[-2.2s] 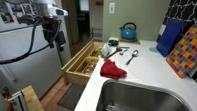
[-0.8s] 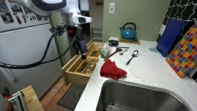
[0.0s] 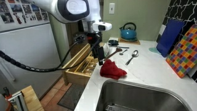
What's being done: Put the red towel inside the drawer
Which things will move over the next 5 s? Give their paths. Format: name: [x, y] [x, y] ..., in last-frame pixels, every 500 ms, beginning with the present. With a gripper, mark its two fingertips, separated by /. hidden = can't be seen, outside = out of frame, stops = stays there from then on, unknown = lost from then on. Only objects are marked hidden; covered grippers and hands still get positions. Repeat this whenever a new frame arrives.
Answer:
red towel: [112, 70] [112, 70] [112, 70] [112, 70] [112, 70] [112, 69] [111, 67] [108, 63] [103, 59] [97, 56] [90, 48]
gripper: [101, 65]/[96, 59] [108, 70]/[106, 62] [117, 74]/[116, 64] [121, 77]/[120, 67] [121, 76]/[122, 70] [122, 73]/[122, 72] [120, 65]/[120, 65] [114, 54]/[114, 53] [105, 41]/[105, 41] [103, 39]/[103, 39] [89, 28]/[89, 28]

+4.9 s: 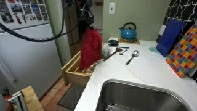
red towel: [91, 48] [79, 47] [68, 46] [61, 46] [64, 49] [67, 51] [69, 54] [71, 56] [73, 57] [75, 58] [76, 59]
gripper: [92, 29]/[92, 29] [75, 25]/[74, 25] [63, 27]/[63, 27] [61, 28]/[61, 28] [61, 29]/[61, 29] [64, 35]/[63, 35] [69, 42]/[68, 41] [74, 46]/[74, 46] [76, 47]/[75, 46] [84, 54]/[84, 54] [88, 59]/[87, 59]

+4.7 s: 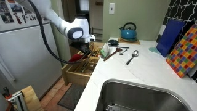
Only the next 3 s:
red towel: [76, 59] [77, 60] [76, 62] stops
gripper: [87, 57]/[86, 57] [88, 61]/[88, 61] [91, 64]/[89, 63] [92, 62]/[86, 59] [85, 55]/[81, 52] [80, 47]/[77, 44] [79, 39]/[77, 36]

